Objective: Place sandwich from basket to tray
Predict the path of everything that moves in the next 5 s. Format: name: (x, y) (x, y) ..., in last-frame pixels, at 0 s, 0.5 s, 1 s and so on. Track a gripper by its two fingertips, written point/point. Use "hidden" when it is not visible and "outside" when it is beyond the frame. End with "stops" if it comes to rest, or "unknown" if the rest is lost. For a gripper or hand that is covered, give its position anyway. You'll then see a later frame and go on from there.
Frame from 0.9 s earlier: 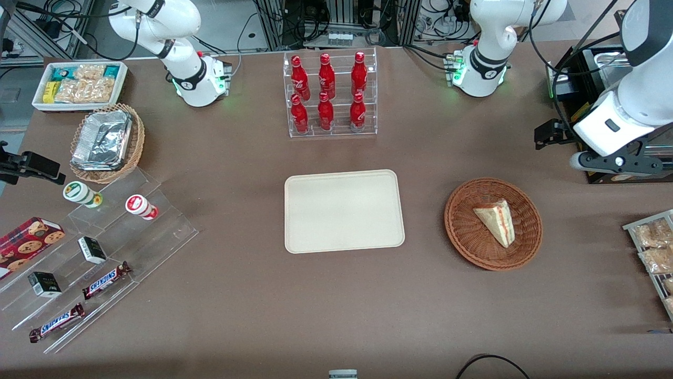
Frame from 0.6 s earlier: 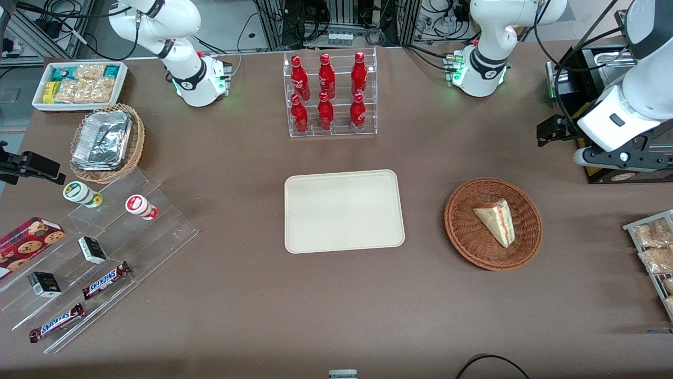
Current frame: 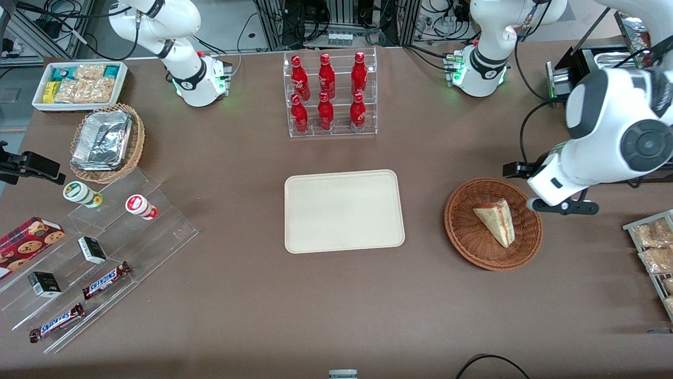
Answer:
triangular sandwich: (496, 221) (496, 221) (496, 221) (496, 221) (496, 221) (497, 221) (497, 221) (499, 221) (488, 221) (428, 219) (366, 217)
gripper: (508, 175)/(544, 177) (490, 188)/(522, 190) (487, 199)/(516, 193) (500, 215)/(523, 199) (503, 217)/(524, 200) (495, 219)/(515, 202) (492, 218)/(509, 203) (498, 215)/(504, 209) (488, 214)/(492, 210) (422, 205)/(427, 203) (361, 202)/(367, 201)

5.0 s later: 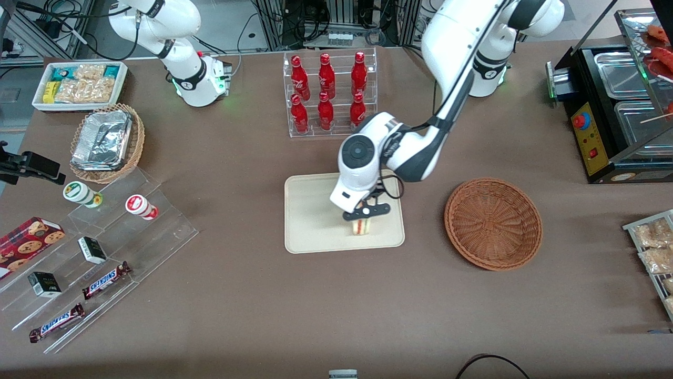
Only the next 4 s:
triangular sandwich: (361, 217) (345, 213) stops
gripper: (358, 201)/(364, 200) (343, 197)/(348, 196) (339, 200)/(344, 198) (335, 203)/(345, 199) (321, 202)/(349, 194) (330, 195)/(361, 188) (387, 203)/(422, 195) (456, 198)/(493, 194) (509, 161)/(548, 162)

